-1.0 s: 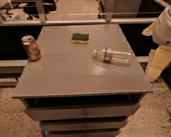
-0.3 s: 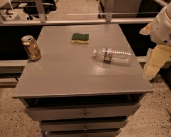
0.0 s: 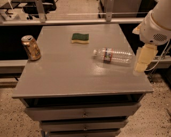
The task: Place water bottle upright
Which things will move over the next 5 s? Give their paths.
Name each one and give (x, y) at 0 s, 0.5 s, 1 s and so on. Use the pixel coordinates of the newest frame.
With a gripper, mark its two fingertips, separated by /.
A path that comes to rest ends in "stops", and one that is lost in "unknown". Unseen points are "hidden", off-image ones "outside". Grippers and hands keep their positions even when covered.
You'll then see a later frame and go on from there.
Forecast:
clear plastic water bottle: (114, 56) (114, 56) (114, 56) (114, 56) (114, 56) (114, 56) (114, 54) (114, 50) (115, 43) (114, 39) (111, 36)
robot gripper with yellow fingers: (137, 74)/(134, 32) (126, 69)/(127, 33) (119, 67)/(121, 35) (113, 68)/(115, 38) (109, 69)/(110, 41) (107, 66)/(107, 46) (106, 60)/(106, 46) (106, 54)/(107, 41) (107, 45)/(109, 33) (107, 40)/(110, 29) (107, 36)/(111, 26)

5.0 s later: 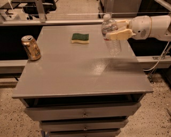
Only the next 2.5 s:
clear plastic water bottle: (111, 36) (110, 39) (109, 43) (109, 45) stops
robot gripper with yellow fingers: (107, 36)/(111, 26) (106, 39)/(110, 29) (106, 43)/(110, 33) (106, 45)/(110, 36) (107, 45)/(111, 36) (107, 47)/(112, 36)

